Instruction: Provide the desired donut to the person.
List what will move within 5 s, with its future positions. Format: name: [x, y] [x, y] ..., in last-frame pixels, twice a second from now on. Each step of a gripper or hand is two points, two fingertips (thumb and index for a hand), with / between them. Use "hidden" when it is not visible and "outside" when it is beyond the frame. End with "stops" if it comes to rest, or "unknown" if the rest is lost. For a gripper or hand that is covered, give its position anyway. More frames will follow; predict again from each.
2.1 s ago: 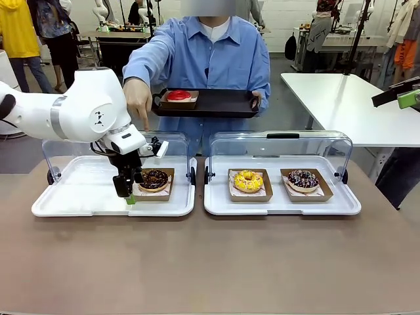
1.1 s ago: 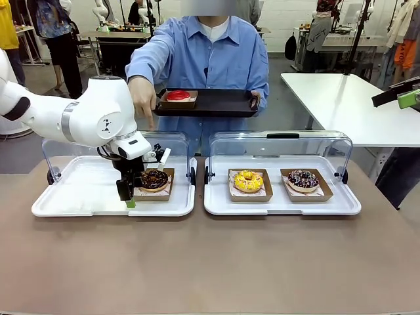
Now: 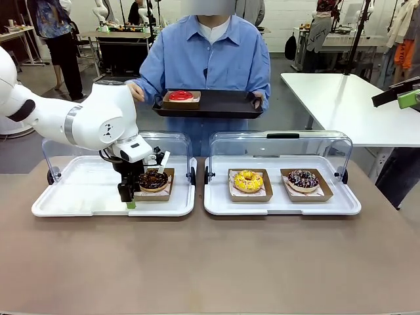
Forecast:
chocolate donut in paper box: [153, 184] [153, 184] [147, 187] [140, 191] [129, 180] [124, 152] [133, 132] [132, 130] [132, 130] [132, 126] [148, 97]
red donut in paper box: [181, 100] [182, 101] [182, 101] [183, 101] [183, 100] [181, 100] [179, 100] [167, 103] [164, 111] [162, 114] [159, 114]
black serving tray: [207, 104] [207, 105] [208, 105] [210, 104] [209, 103] [208, 103] [206, 103] [198, 108] [195, 115] [193, 118] [191, 118]
hand on the left: [144, 100]/[138, 101] [160, 98]/[154, 105] [164, 96]/[158, 105] [164, 94]/[159, 104] [164, 94]/[159, 103] [163, 94]/[157, 103] [161, 93]/[155, 103] [148, 95]/[141, 107] [144, 101]/[136, 113] [141, 104]/[133, 114] [138, 105]/[131, 116]
hand on the right: [254, 93]/[256, 105] [254, 93]/[256, 104] [255, 92]/[257, 104] [256, 92]/[258, 104] [256, 92]/[258, 104] [255, 91]/[257, 103] [256, 91]/[257, 102] [261, 95]/[258, 109] [259, 102]/[257, 116] [256, 104]/[255, 119] [254, 104]/[253, 118]
robot's left gripper: [134, 204]/[136, 198] [135, 202]/[136, 200] [136, 200]/[136, 200] [129, 200]/[129, 200] [96, 196]/[97, 196] [95, 162]/[95, 162] [106, 144]/[106, 143] [105, 142]/[105, 141] [105, 142]/[105, 142] [105, 142]/[105, 142] [111, 97]/[111, 96]

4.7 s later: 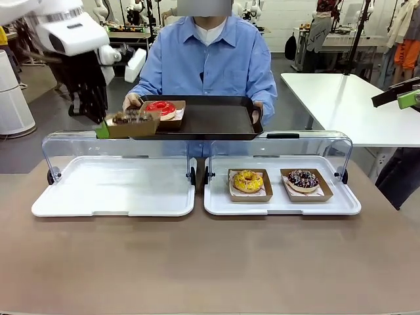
chocolate donut in paper box: [132, 123] [158, 80] [213, 84] [220, 89] [216, 100] [213, 110] [212, 111] [211, 111] [211, 109] [215, 103] [219, 98]
red donut in paper box: [161, 114] [158, 114] [157, 114] [159, 112] [159, 112] [159, 111] [157, 111] [156, 111] [158, 109] [164, 103] [171, 98]
black serving tray: [193, 117] [190, 118] [190, 117] [191, 116] [191, 115] [190, 114] [189, 114] [188, 115] [189, 113] [195, 108] [202, 102]
hand on the left: [140, 104]/[132, 114] [137, 105]/[130, 117] [136, 105]/[130, 117] [138, 104]/[131, 116] [138, 103]/[131, 116] [138, 102]/[131, 115] [137, 102]/[129, 115] [135, 103]/[128, 115] [137, 102]/[130, 114] [143, 97]/[137, 108] [150, 92]/[144, 102]
hand on the right: [255, 104]/[255, 118] [253, 104]/[253, 118] [251, 102]/[252, 117] [253, 100]/[253, 115] [253, 100]/[253, 114] [253, 99]/[253, 113] [251, 99]/[251, 113] [250, 99]/[250, 113] [250, 97]/[250, 111] [252, 92]/[253, 106] [254, 87]/[257, 100]
robot's left gripper: [105, 133]/[105, 132] [136, 92]/[136, 92] [192, 94]/[192, 94] [202, 100]/[202, 99] [199, 111]/[199, 111] [196, 123]/[197, 118] [195, 124]/[197, 110] [195, 124]/[198, 108] [192, 119]/[195, 100] [142, 116]/[151, 97] [57, 148]/[70, 124]

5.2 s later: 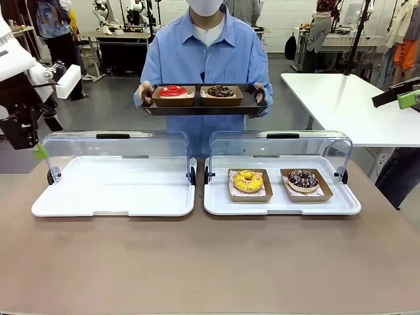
chocolate donut in paper box: [221, 95] [249, 92] [262, 89] [276, 87] [290, 85] [309, 87] [335, 95] [348, 102] [352, 106] stops
red donut in paper box: [173, 95] [210, 97] [240, 98] [266, 97] [290, 95] [317, 97] [347, 106] [360, 114] [365, 118] stops
black serving tray: [204, 100] [238, 98] [254, 96] [272, 94] [291, 92] [314, 93] [341, 101] [353, 109] [357, 113] stops
hand on the left: [153, 90]/[147, 100] [182, 96]/[184, 107] [218, 99]/[224, 109] [249, 99]/[256, 108] [278, 97]/[284, 106] [309, 100]/[314, 108] [343, 111]/[347, 117] [360, 121]/[364, 129] [366, 125]/[369, 133] stops
hand on the right: [255, 85]/[259, 98] [273, 81]/[280, 91] [269, 76]/[267, 83] [271, 75]/[266, 80] [278, 76]/[272, 80] [291, 79]/[285, 84] [315, 86]/[308, 91] [328, 93]/[320, 98] [333, 96]/[324, 101] stops
robot's left gripper: [44, 156]/[59, 131] [39, 159]/[54, 134] [39, 159]/[54, 134] [39, 159]/[54, 134] [39, 159]/[54, 134] [39, 155]/[53, 131] [34, 129]/[46, 113] [21, 130]/[36, 112] [12, 132]/[26, 115] [9, 128]/[25, 111] [9, 128]/[25, 111]

